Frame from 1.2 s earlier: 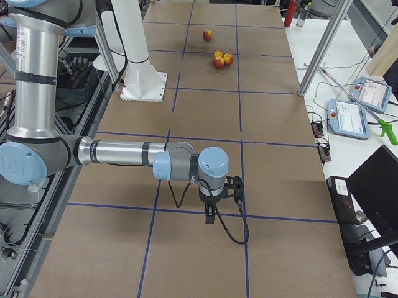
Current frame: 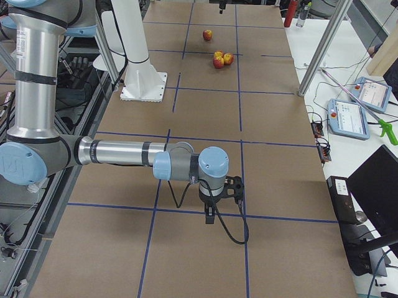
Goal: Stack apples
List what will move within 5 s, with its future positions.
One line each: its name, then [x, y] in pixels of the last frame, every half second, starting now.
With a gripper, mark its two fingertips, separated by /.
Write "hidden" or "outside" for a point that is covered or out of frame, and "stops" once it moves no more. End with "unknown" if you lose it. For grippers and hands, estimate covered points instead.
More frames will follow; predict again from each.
red-yellow apple: [207, 35] [207, 35] [207, 35] [207, 35] [207, 34] [207, 34] [213, 38] [215, 42] [217, 47] [219, 52] [220, 51]
right gripper: [221, 14]/[221, 9] [215, 24]/[216, 20] [210, 34]/[211, 29] [207, 37]/[208, 32] [206, 36]/[207, 32] [206, 36]/[207, 32] [212, 40]/[214, 36] [215, 44]/[216, 40] [217, 49]/[218, 45] [219, 54]/[220, 50] [220, 54]/[220, 49]

